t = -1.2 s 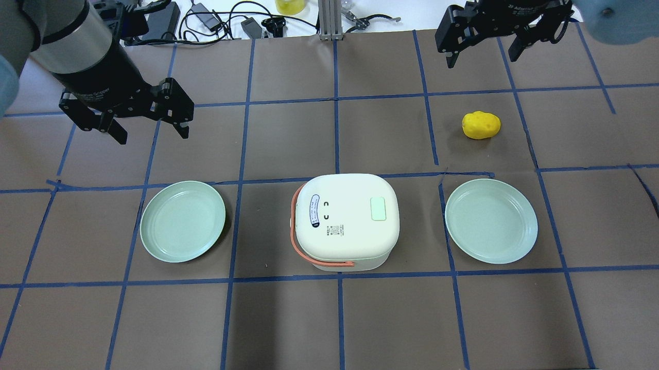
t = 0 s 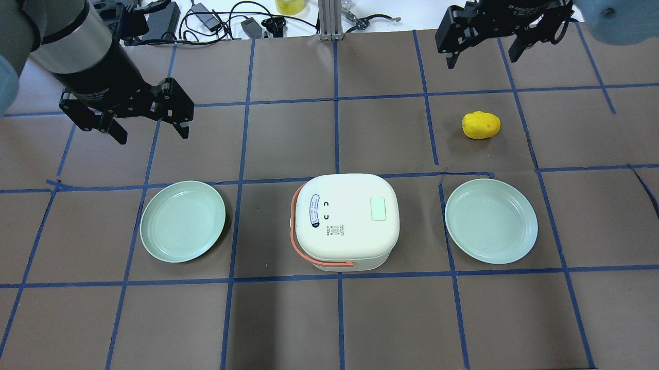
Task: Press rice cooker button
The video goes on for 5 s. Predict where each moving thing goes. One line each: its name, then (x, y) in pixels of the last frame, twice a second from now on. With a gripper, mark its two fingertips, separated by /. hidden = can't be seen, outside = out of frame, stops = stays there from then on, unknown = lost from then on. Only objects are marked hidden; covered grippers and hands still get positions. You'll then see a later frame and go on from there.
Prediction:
robot's right gripper: (452, 62)/(510, 57) (452, 67)/(506, 62) (443, 87)/(477, 84) (412, 150)/(412, 150) (395, 185)/(395, 185) (387, 196)/(387, 196) (383, 198)/(383, 198) (383, 203)/(383, 203) (380, 200)/(389, 199) (371, 196)/(398, 192) (385, 197)/(385, 197)

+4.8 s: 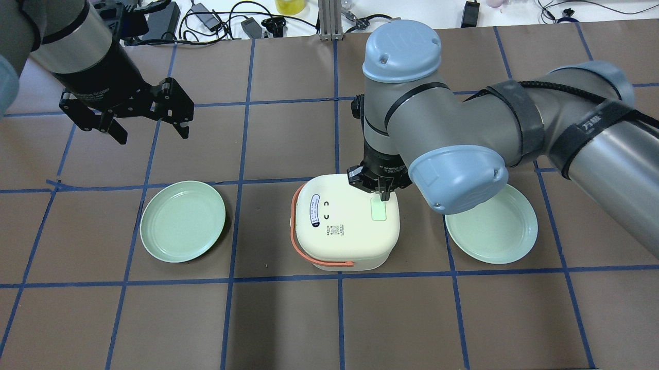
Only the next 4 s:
white rice cooker lid: (347, 217) (347, 217) (347, 217) (347, 217) (347, 215) (328, 201) (297, 194) stops
robot's right gripper: (381, 196)/(389, 195) (383, 200)/(383, 200) (378, 204)/(378, 204) (378, 206)/(379, 206) (379, 195)/(388, 193) (385, 148)/(433, 142) (437, 99)/(492, 89) (468, 82)/(525, 75) (468, 77)/(526, 74)

